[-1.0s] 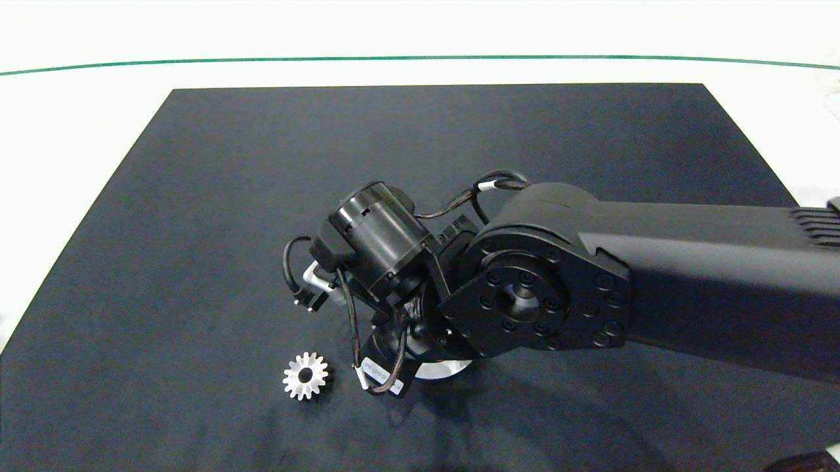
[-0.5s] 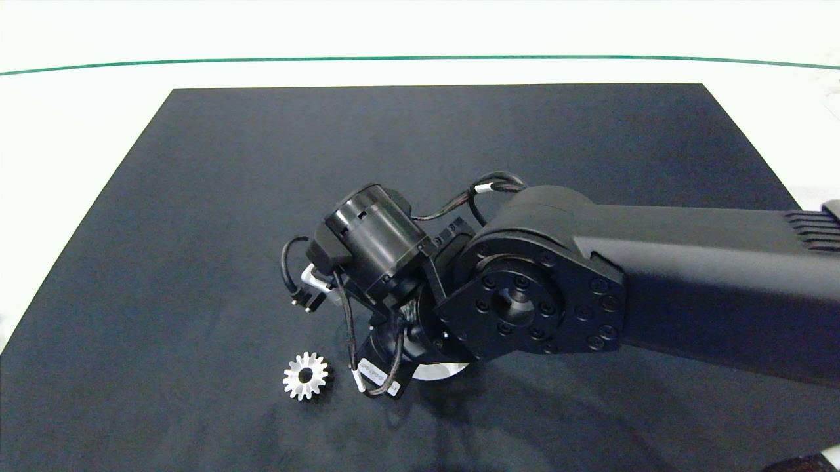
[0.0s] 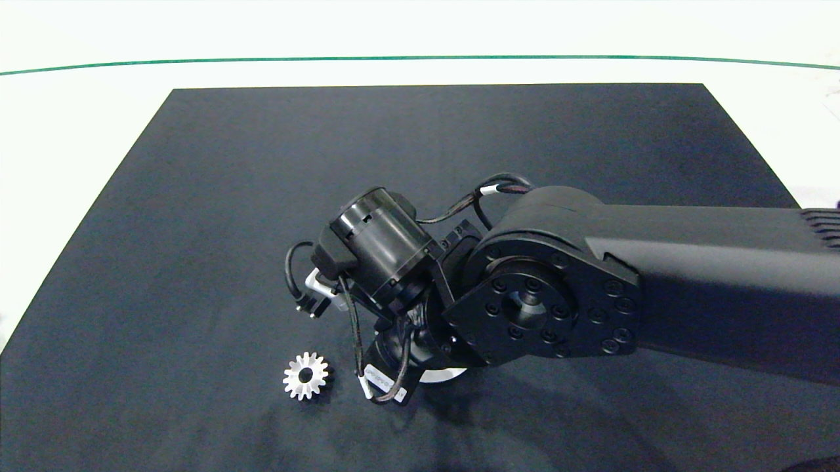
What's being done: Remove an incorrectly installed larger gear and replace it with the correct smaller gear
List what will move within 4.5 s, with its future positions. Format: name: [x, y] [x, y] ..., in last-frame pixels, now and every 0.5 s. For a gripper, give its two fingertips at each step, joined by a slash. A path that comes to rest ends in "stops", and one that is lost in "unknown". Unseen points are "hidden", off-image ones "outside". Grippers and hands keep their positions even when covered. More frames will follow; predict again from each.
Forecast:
robot's right gripper: [382, 351]/[399, 323] [384, 351]/[402, 323] [384, 351]/[402, 323] [386, 353]/[403, 324] [382, 347]/[400, 320] [381, 350]/[399, 322] [383, 353]/[401, 325] [370, 380]/[415, 306] [371, 382]/[416, 308] [385, 349]/[440, 272]

